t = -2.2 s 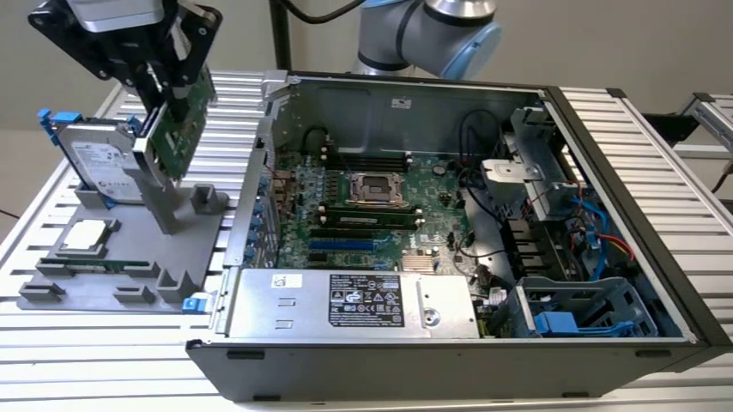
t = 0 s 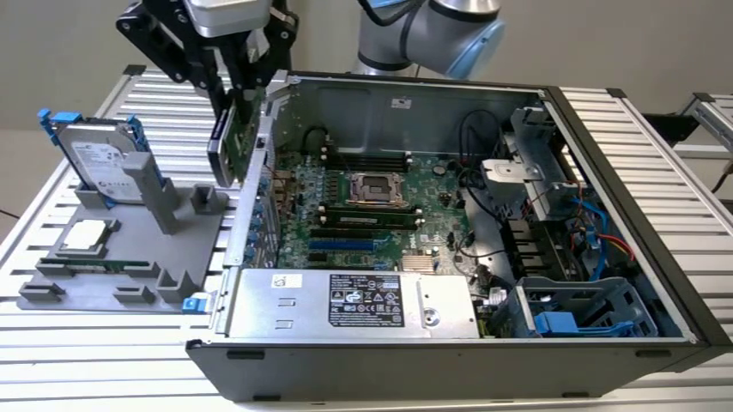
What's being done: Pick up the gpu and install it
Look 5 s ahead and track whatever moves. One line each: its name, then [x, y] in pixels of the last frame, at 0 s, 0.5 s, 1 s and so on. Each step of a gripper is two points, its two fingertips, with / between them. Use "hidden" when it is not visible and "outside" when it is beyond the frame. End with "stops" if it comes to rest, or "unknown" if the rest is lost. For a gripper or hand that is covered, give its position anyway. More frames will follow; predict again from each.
graphics card: [238, 133] [251, 133] [263, 134] [276, 134] [290, 133] [306, 133] [321, 133] [337, 132] [352, 132] [368, 131] [383, 131]
gripper: [236, 120]/[236, 120] [251, 121]/[251, 121] [266, 121]/[266, 121] [281, 121]/[281, 121] [295, 122]/[295, 122] [310, 122]/[310, 122] [324, 123]/[324, 123] [339, 123]/[339, 123] [354, 123]/[354, 123] [370, 124]/[370, 124] [383, 124]/[383, 124]

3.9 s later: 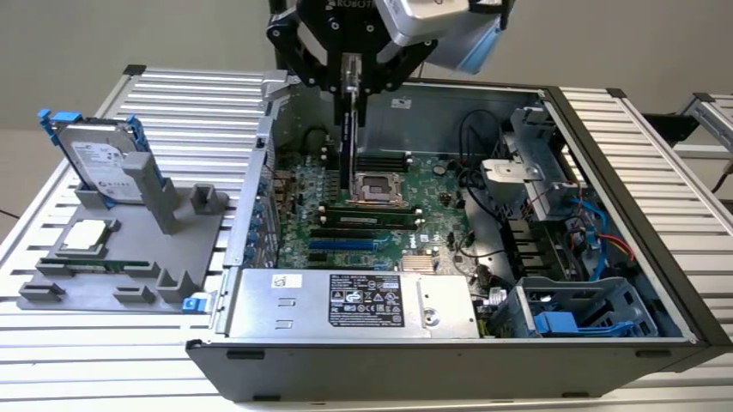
graphics card: [349, 132] [365, 131] [380, 131] [389, 130] [395, 130] [400, 130] [406, 130] stops
gripper: [351, 123]/[351, 123] [367, 124]/[367, 124] [380, 124]/[380, 124] [393, 125]/[393, 125] [403, 125]/[403, 125] stops

